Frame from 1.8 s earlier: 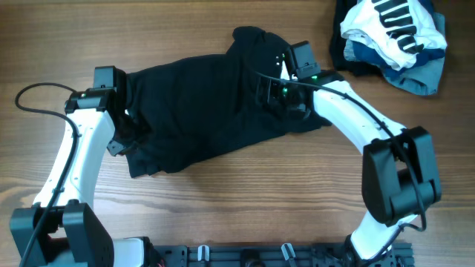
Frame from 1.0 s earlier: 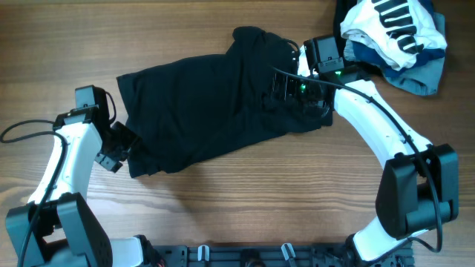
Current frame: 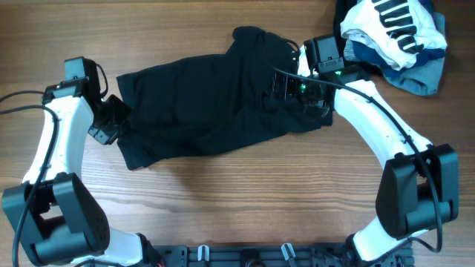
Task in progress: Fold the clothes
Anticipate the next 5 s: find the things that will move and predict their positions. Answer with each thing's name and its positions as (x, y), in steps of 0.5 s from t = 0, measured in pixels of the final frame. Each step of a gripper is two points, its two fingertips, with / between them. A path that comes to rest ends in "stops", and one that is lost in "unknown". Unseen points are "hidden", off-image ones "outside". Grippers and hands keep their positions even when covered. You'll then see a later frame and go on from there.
black t-shirt: (219, 102) (221, 99) (221, 98) (222, 97) (225, 95) (226, 94) (226, 94) (228, 94) stops
robot's left gripper: (127, 129)/(127, 129) (116, 115)/(116, 115) (117, 115)/(117, 115) (116, 115)/(116, 115) (116, 115)/(117, 115) (116, 115)/(116, 115) (116, 115)/(116, 115) (116, 118)/(116, 118) (112, 130)/(112, 130) (113, 149)/(113, 149) (111, 116)/(111, 116)
robot's right gripper: (269, 91)/(300, 95) (269, 80)/(297, 81) (283, 91)/(299, 89) (302, 82)/(302, 82) (320, 76)/(324, 77) (300, 74)/(309, 74) (301, 81)/(305, 81) (323, 78)/(323, 78) (349, 111)/(349, 111) (359, 127)/(359, 127) (351, 90)/(351, 90)

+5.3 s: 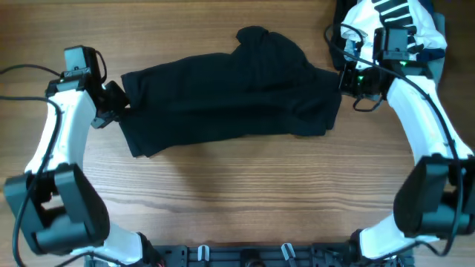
robot's left gripper: (118, 110)/(118, 110) (117, 106)/(135, 94) (107, 77)/(133, 63) (114, 71)/(140, 60) (121, 78)/(141, 70) (132, 78)/(132, 78) (131, 89)/(131, 89) stops
robot's right gripper: (340, 84)/(341, 84) (320, 73)/(336, 77) (323, 40)/(359, 41) (305, 37)/(342, 33) (298, 43)/(332, 39) (299, 28)/(324, 24) (264, 29)/(286, 24) (265, 48)/(265, 48) (258, 57)/(288, 53) (250, 53)/(274, 46) (263, 41)/(264, 41)

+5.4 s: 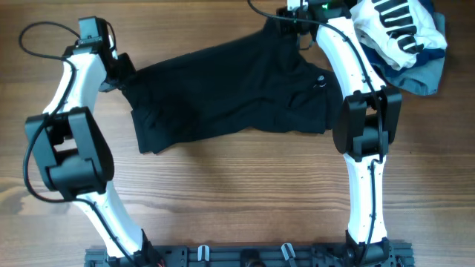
black t-shirt: (236, 91) (237, 103) (239, 110) (242, 112) (243, 113) (243, 113) (216, 112) (224, 112) stops
robot's left gripper: (125, 79)/(125, 79) (126, 90)/(126, 89) (124, 103)/(144, 96) (130, 116)/(157, 106) (135, 122)/(158, 115) (144, 131)/(144, 130) (111, 100)/(111, 99) (193, 94)/(194, 94) (202, 98)/(235, 96) (144, 76)/(182, 66) (124, 81)/(164, 70)
robot's right gripper: (282, 23)/(282, 23) (308, 63)/(308, 63) (306, 94)/(328, 96) (307, 69)/(338, 70) (305, 67)/(336, 68) (306, 67)/(334, 69) (299, 68)/(328, 70) (298, 69)/(326, 70) (292, 72)/(321, 75) (274, 102)/(298, 109) (273, 110)/(274, 111)

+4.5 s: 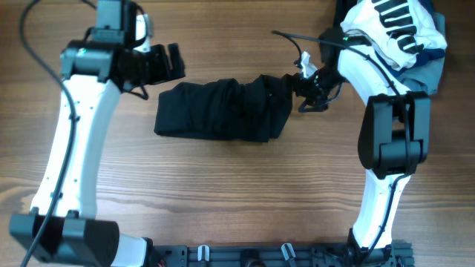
black t-shirt: (224, 110) (223, 110) (278, 102) (246, 100) (243, 93) (243, 93) (244, 92) (257, 86) (257, 88) (270, 77) (311, 47)
robot's left gripper: (144, 76)/(182, 66) (124, 81)/(164, 70) (122, 81)/(162, 70) (123, 84)/(163, 73) (123, 83)/(163, 72) (112, 87)/(150, 73) (92, 91)/(129, 73) (91, 86)/(128, 68) (62, 90)/(97, 68) (55, 93)/(89, 70) (55, 94)/(89, 70)
robot's right gripper: (274, 102)/(298, 109) (273, 110)/(274, 111) (320, 92)/(320, 93) (228, 90)/(244, 87) (209, 97)/(231, 91) (241, 95)/(269, 93) (236, 120)/(263, 114) (267, 105)/(296, 98) (237, 104)/(264, 84) (251, 106)/(264, 95) (278, 80)/(279, 79)

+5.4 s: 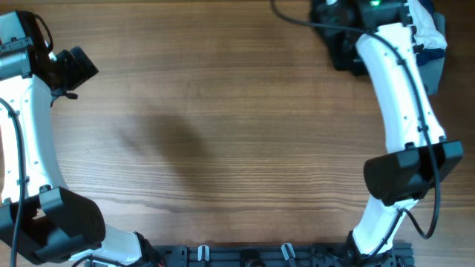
black t-shirt: (343, 22) (361, 20) (379, 17) (397, 15) (398, 16) stops
robot's left gripper: (55, 93)/(89, 70) (54, 93)/(89, 69) (53, 90)/(87, 66) (52, 87)/(86, 63) (52, 87)/(86, 63) (52, 87)/(86, 63) (52, 87)/(86, 63) (52, 87)/(86, 63) (52, 87)/(86, 63) (52, 87)/(86, 63) (48, 69)/(90, 45)
robot's right gripper: (347, 6)/(349, 5) outside outside (358, 21)/outside (332, 17)/outside (301, 29)/(337, 17) (315, 41)/(360, 19) (319, 142)/(358, 126) (317, 147)/(356, 133) stops

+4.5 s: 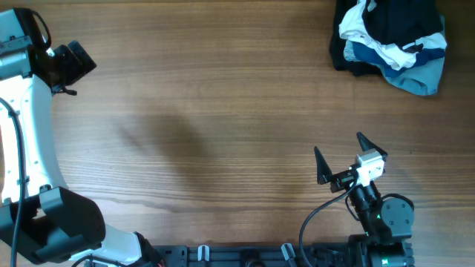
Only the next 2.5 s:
robot's left gripper: (52, 87)/(86, 63) (48, 69)/(90, 45) (60, 83)/(104, 67) (105, 127)/(144, 126) (110, 132)/(148, 133) (124, 142)/(158, 140)

